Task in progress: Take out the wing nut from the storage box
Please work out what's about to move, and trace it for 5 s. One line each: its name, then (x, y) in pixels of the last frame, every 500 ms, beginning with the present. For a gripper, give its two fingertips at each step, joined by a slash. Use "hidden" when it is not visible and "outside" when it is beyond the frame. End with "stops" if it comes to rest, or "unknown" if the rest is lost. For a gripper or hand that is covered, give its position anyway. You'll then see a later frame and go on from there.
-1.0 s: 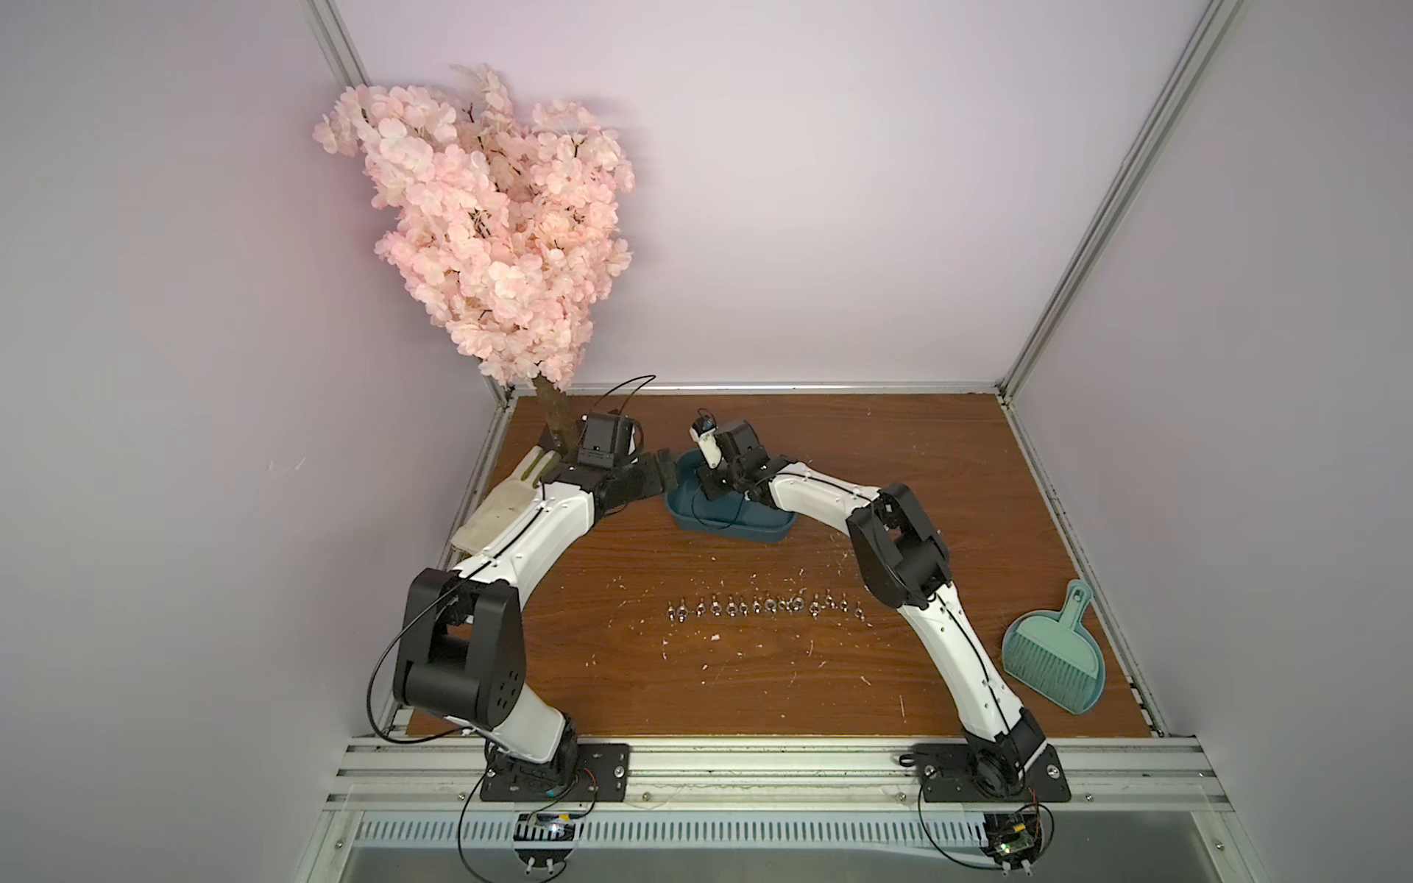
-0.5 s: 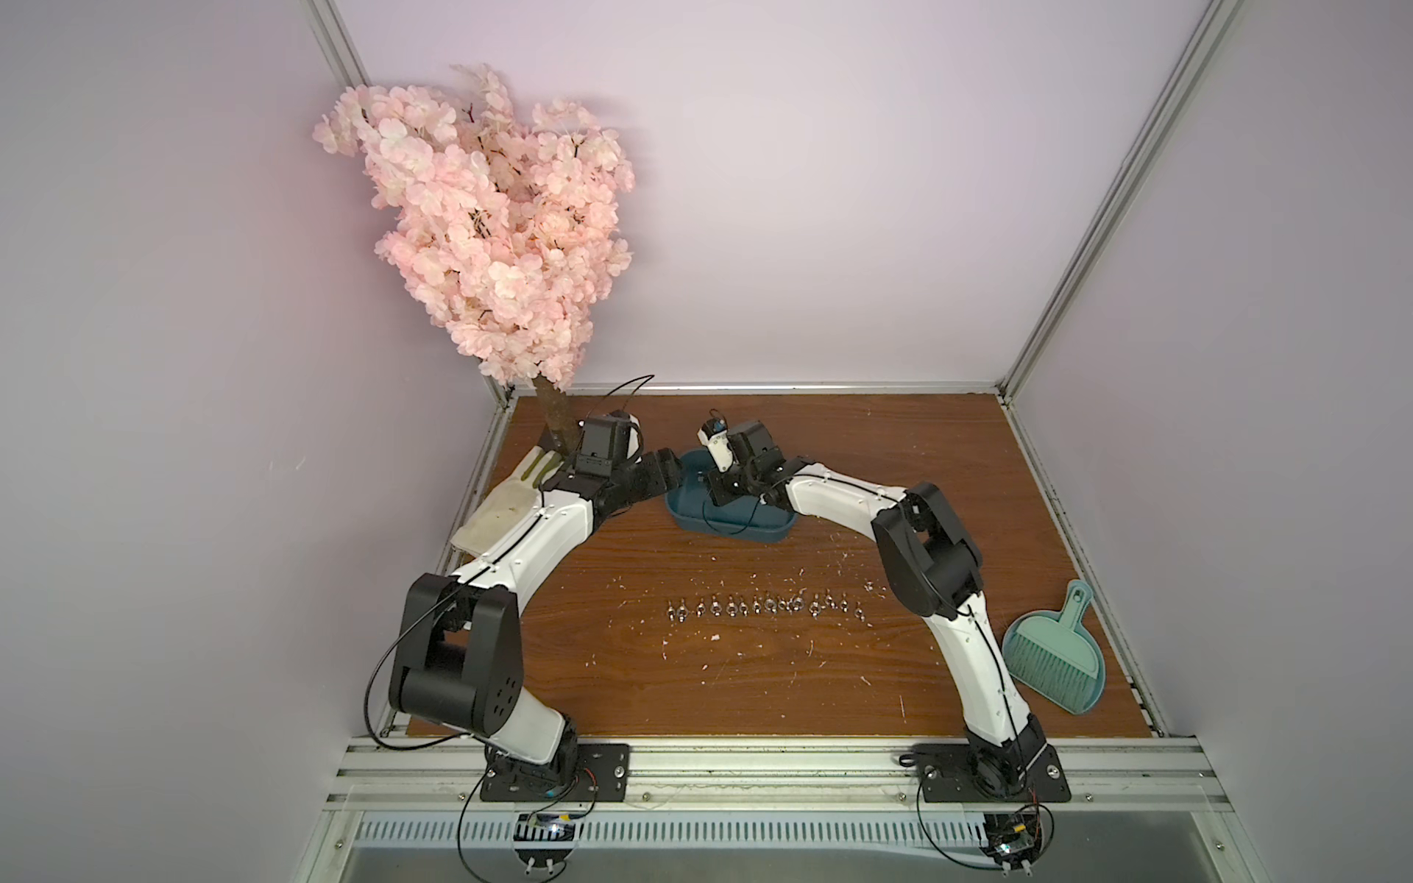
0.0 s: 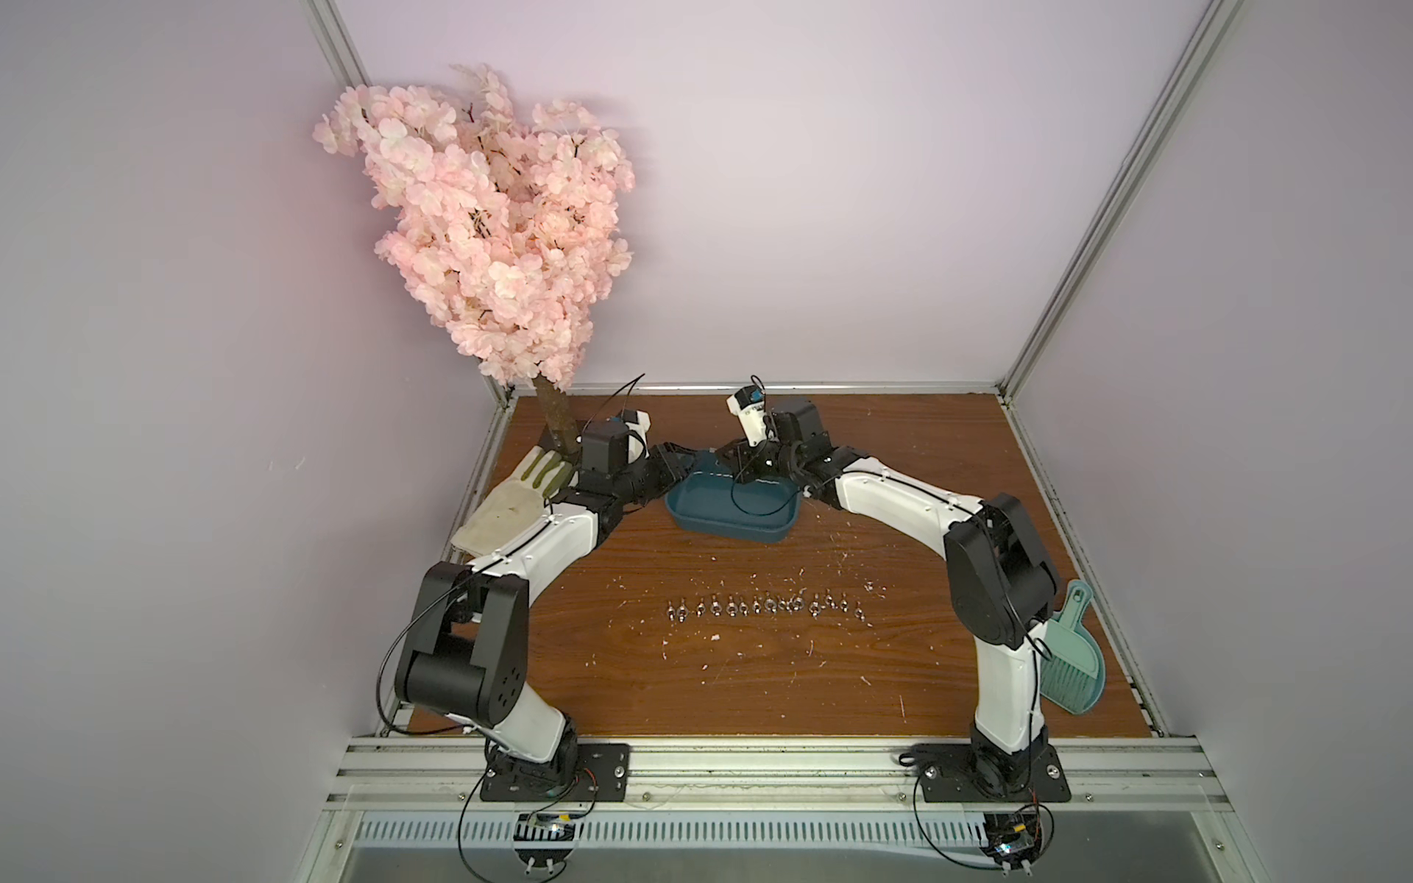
small metal wing nut: (713, 453) (705, 464) (700, 466) hidden hidden (658, 572) (659, 600) (659, 614) stops
robot's left gripper: (685, 466)/(698, 454) (693, 461)/(702, 453) (695, 464)/(701, 458) (700, 463)/(701, 463) (683, 481)/(684, 481) (654, 536)/(655, 536) (664, 598)/(665, 598) (657, 607)/(664, 605) (645, 582)/(680, 575) (631, 515)/(680, 501) (628, 496)/(677, 484)
robot's right gripper: (717, 454)/(719, 453) (711, 465)/(712, 465) (704, 469)/(705, 469) (704, 470)/(706, 470) (706, 475)/(734, 467) (729, 482)/(765, 476) (735, 478)/(771, 472) (736, 481)/(773, 475) (758, 476)/(802, 474) (778, 503)/(807, 503) (796, 486)/(798, 487)

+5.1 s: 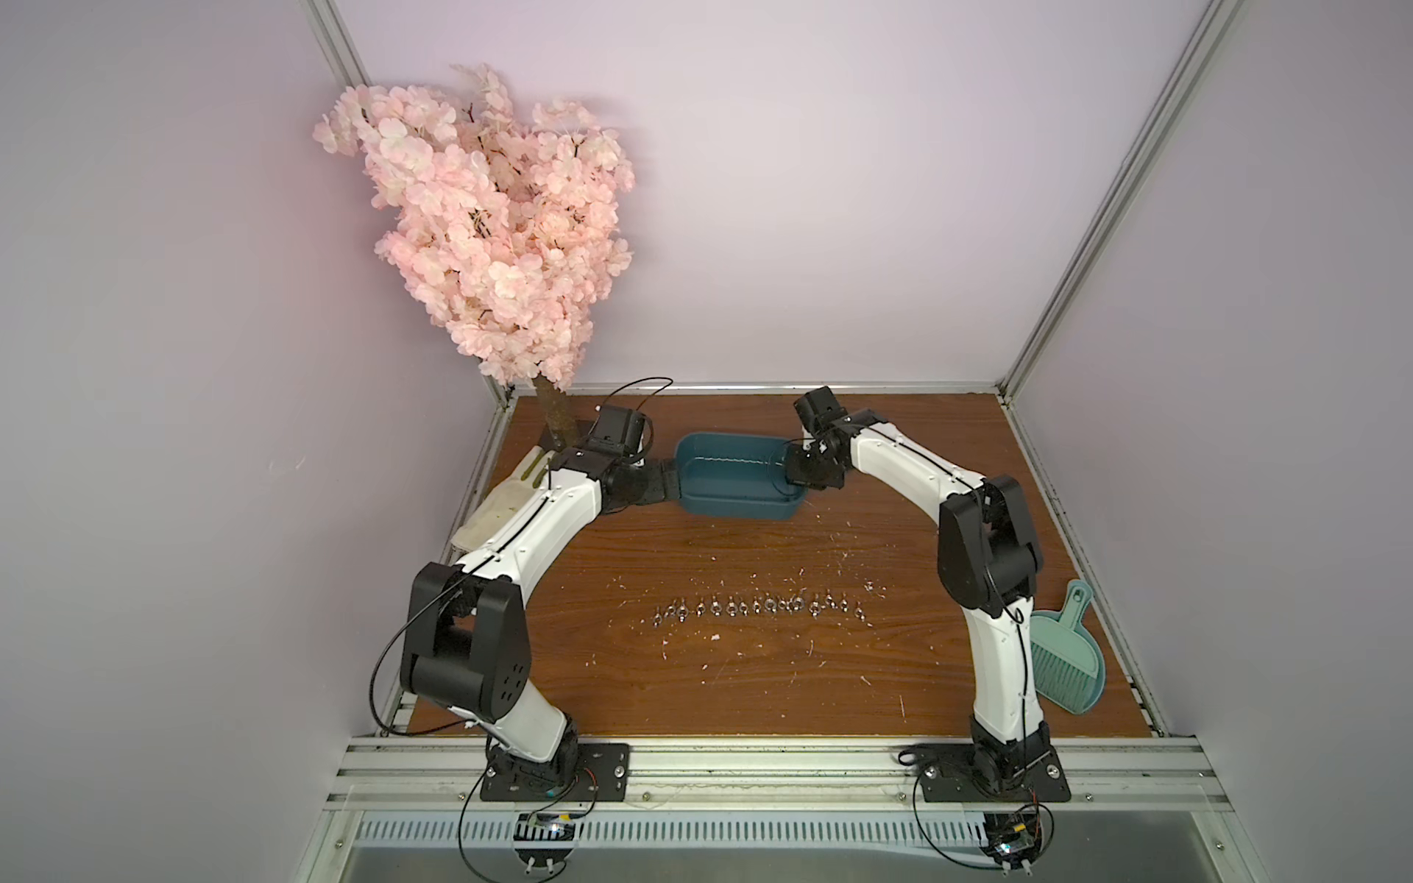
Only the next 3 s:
teal storage box: (740, 475) (747, 483) (754, 491) stops
robot's left gripper: (626, 493)/(675, 481) (627, 489)/(673, 475) (626, 488)/(672, 473) (620, 481)/(666, 464) (556, 490)/(599, 463) (526, 511)/(576, 492) (532, 516)/(584, 502)
robot's right gripper: (798, 479)/(800, 480) (806, 513)/(808, 513) (814, 496)/(816, 497) (809, 494)/(827, 496) (824, 452)/(872, 456) (912, 494)/(966, 502) (929, 489)/(985, 497)

